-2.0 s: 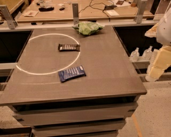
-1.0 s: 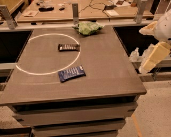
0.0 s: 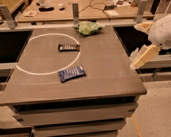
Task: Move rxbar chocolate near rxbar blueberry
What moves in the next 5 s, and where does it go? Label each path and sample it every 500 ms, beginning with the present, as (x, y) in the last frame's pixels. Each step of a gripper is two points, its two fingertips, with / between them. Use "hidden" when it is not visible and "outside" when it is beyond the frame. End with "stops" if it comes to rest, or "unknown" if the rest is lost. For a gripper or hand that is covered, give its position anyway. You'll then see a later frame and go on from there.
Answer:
robot gripper: (132, 67)/(134, 26) (124, 61)/(126, 23) (114, 57)/(116, 22) (106, 57)/(108, 25) (96, 55)/(97, 25) (89, 55)/(92, 30) (84, 54)/(88, 32) (81, 54)/(85, 33) (80, 54)/(83, 35) (77, 55)/(80, 35) (74, 56)/(76, 36)

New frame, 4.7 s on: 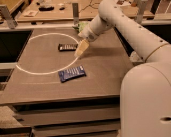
black chocolate rxbar: (69, 48) (69, 48) (69, 48) (69, 48) (69, 48) (71, 48) (75, 48) stops
robot gripper: (76, 56)/(79, 35) (73, 57)/(75, 36) (70, 56)/(72, 38) (69, 54)/(70, 40) (68, 50)/(68, 44) (69, 50)/(69, 44) (74, 50)/(73, 44) stops

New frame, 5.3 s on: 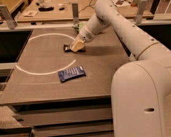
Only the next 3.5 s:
black chocolate rxbar: (75, 48) (75, 48) (75, 48) (73, 51) (72, 56) (71, 57) (71, 58) (71, 59)
robot gripper: (73, 50)/(73, 44) (73, 50)/(73, 44) (73, 50)/(73, 44) (72, 54)/(72, 47) (71, 59)/(70, 52) (70, 60)/(69, 52) (69, 61)/(68, 53) (69, 62)/(68, 54)

